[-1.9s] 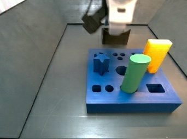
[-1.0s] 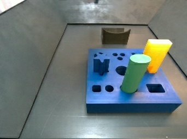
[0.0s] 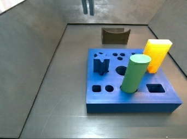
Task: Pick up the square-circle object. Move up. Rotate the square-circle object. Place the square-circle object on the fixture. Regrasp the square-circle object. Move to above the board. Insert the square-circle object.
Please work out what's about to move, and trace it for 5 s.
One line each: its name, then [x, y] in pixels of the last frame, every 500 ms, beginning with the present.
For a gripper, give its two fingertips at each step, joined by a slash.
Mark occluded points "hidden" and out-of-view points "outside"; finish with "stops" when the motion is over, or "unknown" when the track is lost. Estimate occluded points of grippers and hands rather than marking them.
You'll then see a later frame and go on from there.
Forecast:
gray-blue square-circle two-pronged peg: [87, 0] [85, 2] [84, 3] [83, 3] [82, 4] [81, 5] [81, 11] [82, 21] [83, 26] stops
gripper: outside outside outside outside outside outside outside [78, 15]/[87, 15] [79, 17]/[88, 17] [79, 17]/[87, 17] [74, 14]/[93, 14]

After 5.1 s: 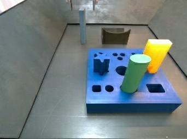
gripper: [74, 10]/[93, 10] [72, 2]/[92, 1] [72, 4]/[91, 1] [75, 5]/[89, 0] [78, 5]/outside [81, 5]/outside [85, 5]/outside [88, 5]/[77, 0] [91, 4]/[74, 1] [92, 3]/[72, 2] [92, 3]/[72, 3]

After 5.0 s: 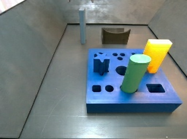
gray-blue square-circle two-pronged peg: [83, 26] [83, 26] [80, 24] [72, 13] [62, 1] [54, 0] hidden [63, 0] [73, 0] [84, 0] [86, 1]
gripper: [92, 3]/[72, 3] [92, 16]/[73, 15] [85, 20]/[77, 20] [75, 7]/[66, 7] outside outside outside outside outside outside outside

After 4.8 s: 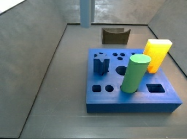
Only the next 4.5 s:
gray-blue square-circle two-pronged peg: [86, 0] [86, 3] [95, 17] [102, 29] [106, 44] [113, 58] [108, 66] [105, 67] [106, 68] [103, 78]
gripper: outside outside outside [112, 22]/[99, 18] [108, 42]/[102, 34] [113, 58]/[110, 48] [108, 64]/[106, 53] [101, 66]/[101, 54] [106, 65]/[105, 54] [100, 75]/[99, 64]

